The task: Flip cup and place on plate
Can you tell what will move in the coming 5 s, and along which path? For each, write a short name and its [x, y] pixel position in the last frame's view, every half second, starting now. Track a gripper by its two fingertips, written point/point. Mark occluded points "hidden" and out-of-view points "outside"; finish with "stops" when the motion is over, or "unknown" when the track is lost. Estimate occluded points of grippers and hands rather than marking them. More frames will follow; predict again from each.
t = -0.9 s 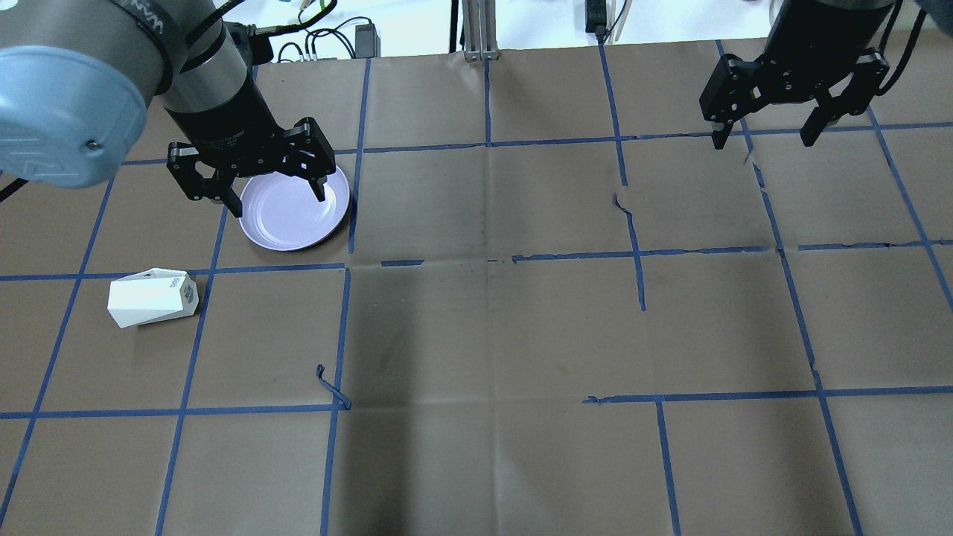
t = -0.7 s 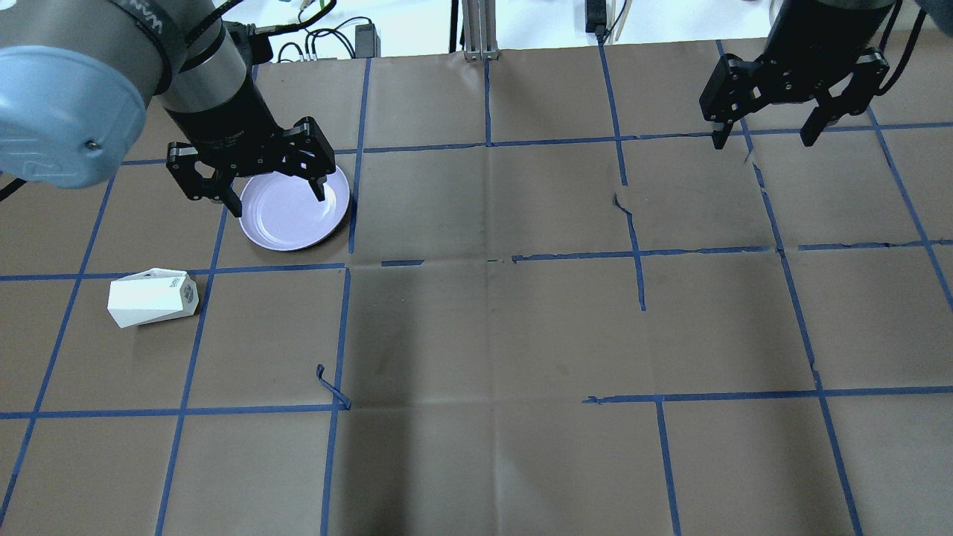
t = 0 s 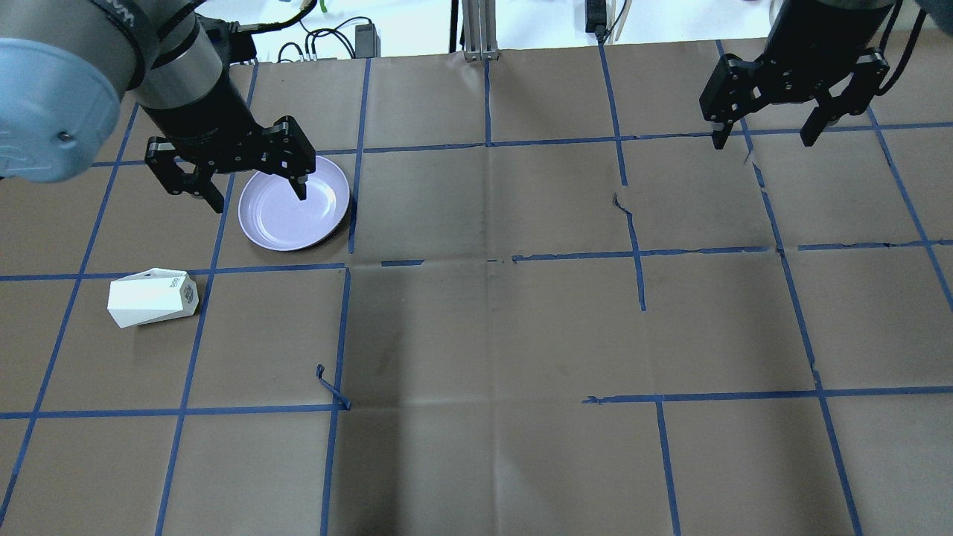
white faceted cup: [152, 298] [152, 298] [152, 298] [152, 298] [152, 298] [152, 298] [149, 294] [141, 287] [113, 266] [49, 223] [138, 184]
robot's left gripper: [223, 206]/[298, 193] [78, 195]/[148, 189] outside/[1, 235] outside/[14, 249] [63, 287]/[67, 271] [126, 292]/[109, 274] [143, 288]/[123, 270] [143, 281]/[139, 277] [98, 252]/[96, 251] [41, 204]/[40, 201] [145, 162]/[146, 159]

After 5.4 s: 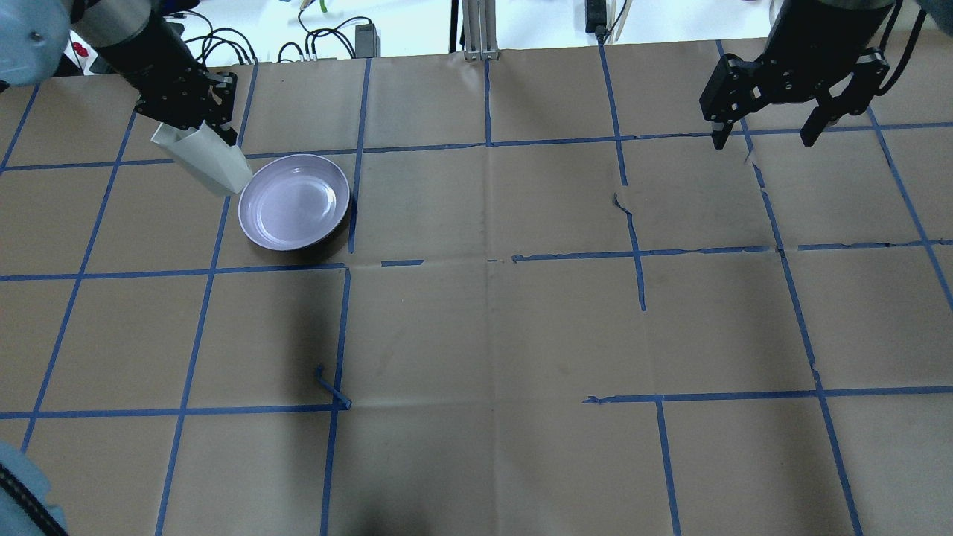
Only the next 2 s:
white faceted cup: [203, 155] [243, 153] [278, 189] [289, 203] [287, 201]
robot's left gripper: [224, 142]/[227, 141] [268, 141]/[272, 141] [296, 177]/[300, 177] [303, 192]/[307, 192] [263, 182]/[314, 181]

